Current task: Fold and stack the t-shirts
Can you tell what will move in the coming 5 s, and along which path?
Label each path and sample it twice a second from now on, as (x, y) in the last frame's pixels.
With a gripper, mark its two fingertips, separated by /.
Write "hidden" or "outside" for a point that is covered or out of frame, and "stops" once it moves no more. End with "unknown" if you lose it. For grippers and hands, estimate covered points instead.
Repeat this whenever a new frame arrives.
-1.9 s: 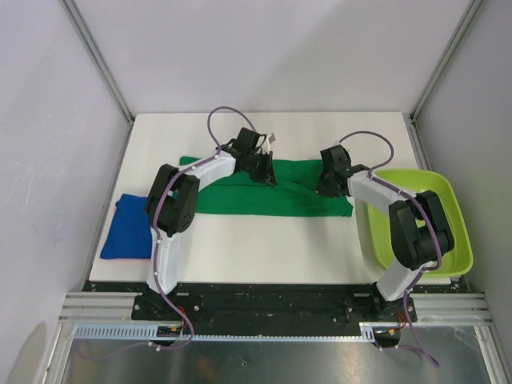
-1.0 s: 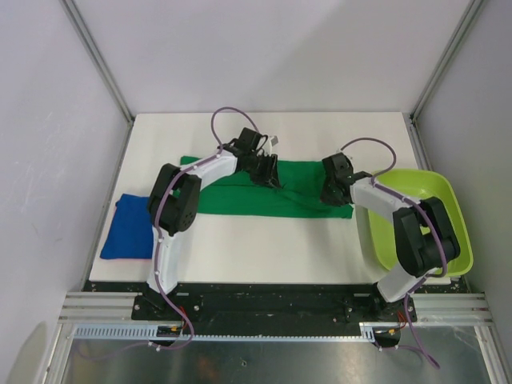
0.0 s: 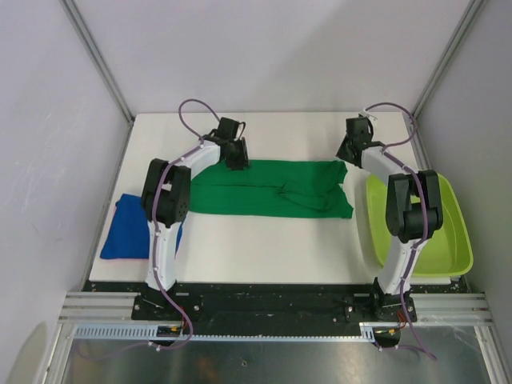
robot's right gripper: (341, 155)/(346, 157) (332, 153)/(335, 154) (338, 160)/(340, 160) (341, 164)/(344, 164) (350, 163)/(350, 163) (355, 157)/(358, 159) (346, 160)/(352, 164) (344, 163)/(346, 164) (351, 159)/(351, 159) (359, 156)/(364, 160) (336, 173)/(340, 175)

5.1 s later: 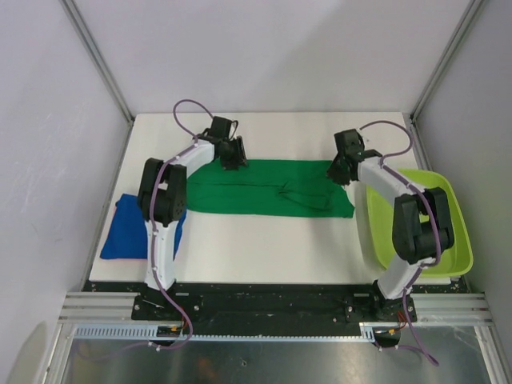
green t-shirt: (268, 187) (267, 187) (267, 187) (264, 183) (261, 174) (266, 166) (273, 164) (274, 163) (274, 163) (277, 166) (287, 178)
robot's left gripper: (239, 168)/(248, 166) (229, 178)/(239, 177) (228, 183)/(238, 182) (229, 178)/(238, 177) (229, 175)/(239, 173) (227, 176)/(236, 175) (220, 193)/(230, 193) (220, 202)/(231, 204) (223, 212)/(233, 215) (230, 216)/(230, 216) (263, 241)/(263, 241)
robot's right gripper: (330, 177)/(334, 180) (329, 201)/(333, 205) (331, 212)/(337, 217) (334, 211)/(338, 215) (335, 185)/(338, 187) (343, 153)/(346, 155) (353, 146)/(362, 151) (354, 143)/(365, 149) (351, 142)/(362, 149) (350, 141)/(361, 148) (349, 150)/(361, 157)

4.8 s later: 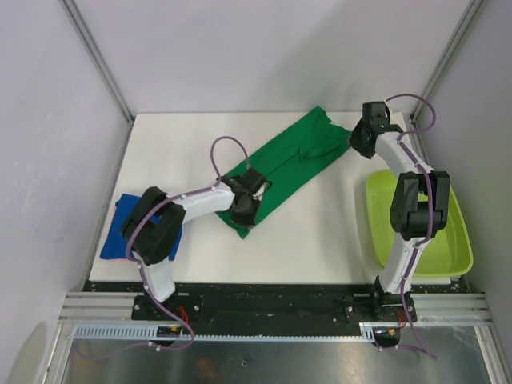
green t-shirt: (283, 169) (293, 197) (294, 198) (294, 198) (292, 197) (290, 194) stops
robot's left gripper: (249, 229)/(249, 229) (295, 261)/(297, 262) (282, 228)/(297, 230) (236, 226)/(248, 225) (228, 236)/(239, 235) (228, 241)/(238, 239) (231, 235)/(241, 233) (231, 240)/(239, 239) (231, 244)/(240, 243) stops
robot's right gripper: (350, 146)/(361, 153) (349, 157)/(360, 163) (342, 154)/(352, 162) (341, 139)/(349, 147) (331, 133)/(339, 140) (314, 128)/(325, 134) (335, 135)/(349, 144) (318, 207)/(328, 213) (305, 250)/(312, 254) (302, 262)/(309, 266) (303, 264)/(305, 265)

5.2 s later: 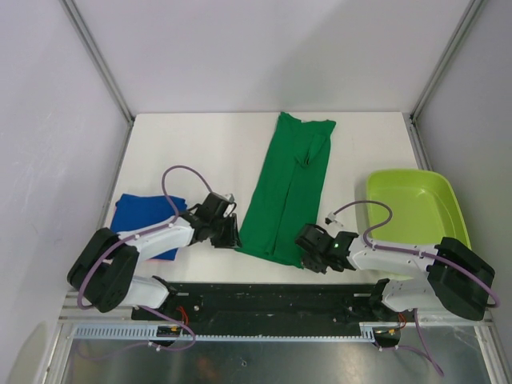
green t-shirt: (289, 193) (289, 195) (289, 199) (290, 186) (290, 178) (290, 175) (290, 173) stops
robot's left gripper: (235, 246)/(241, 245) (241, 254)/(241, 254) (243, 261)/(243, 261) (262, 211)/(262, 211) (267, 188)/(267, 188) (267, 172)/(267, 172) (268, 167)/(268, 167) (266, 165)/(266, 165) (258, 165)/(270, 161) (270, 163)/(270, 163) (274, 171)/(274, 171)
robot's right gripper: (304, 265)/(304, 265) (306, 268)/(306, 268) (311, 274)/(312, 275) (314, 221)/(314, 221) (319, 191)/(319, 191) (318, 183)/(319, 183) (322, 181)/(322, 181) (322, 177)/(322, 177) (321, 171)/(330, 178) (302, 169)/(302, 169) (295, 169)/(295, 169)

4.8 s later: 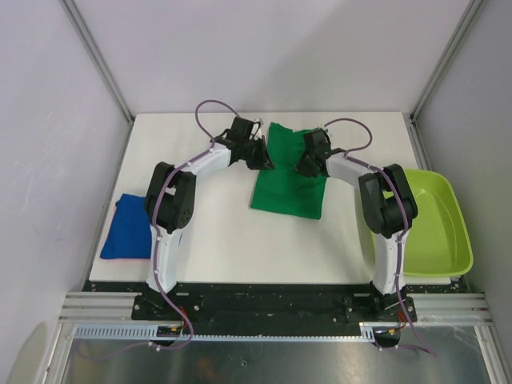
robot's left gripper: (274, 168)/(274, 168) (275, 169)/(276, 169) (272, 168)/(272, 168) (269, 166)/(270, 166) (260, 164)/(261, 163) (246, 197)/(249, 196) (247, 197)/(249, 197) (257, 196)/(258, 195) (252, 203)/(253, 203) (248, 198)/(249, 198) (241, 201)/(243, 200)
robot's right gripper: (298, 171)/(298, 171) (296, 166)/(296, 166) (298, 169)/(299, 169) (302, 170)/(302, 170) (289, 160)/(289, 160) (286, 168)/(287, 168) (293, 163)/(296, 164) (300, 208)/(303, 210) (307, 217)/(310, 219) (308, 212)/(311, 214) (312, 216)/(317, 219)

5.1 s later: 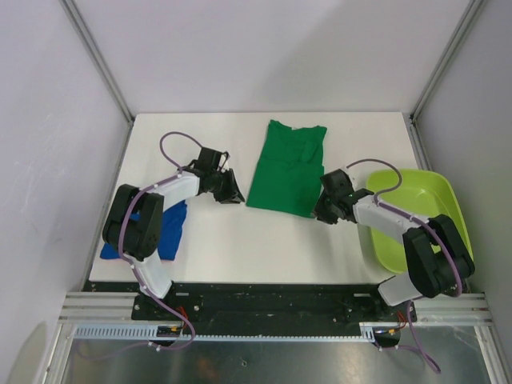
green t-shirt: (289, 170) (289, 170) (289, 170) (289, 170) (289, 170) (289, 170) (289, 171) (289, 172) (287, 177) (282, 194) (283, 203)
robot's left gripper: (241, 201)/(243, 200) (240, 205)/(243, 204) (239, 207)/(242, 206) (239, 211)/(244, 209) (244, 207)/(250, 205) (245, 207)/(251, 205) (246, 207)/(251, 205) (247, 206)/(250, 204) (248, 212)/(248, 212) (243, 235)/(243, 235) (245, 222)/(245, 222)
robot's right gripper: (313, 214)/(318, 218) (311, 215)/(316, 218) (311, 214)/(316, 218) (312, 215)/(312, 215) (312, 216)/(312, 216) (312, 216)/(312, 216) (312, 216)/(312, 216) (312, 216)/(312, 216) (313, 222)/(313, 222) (317, 238)/(317, 238) (323, 234)/(323, 234)

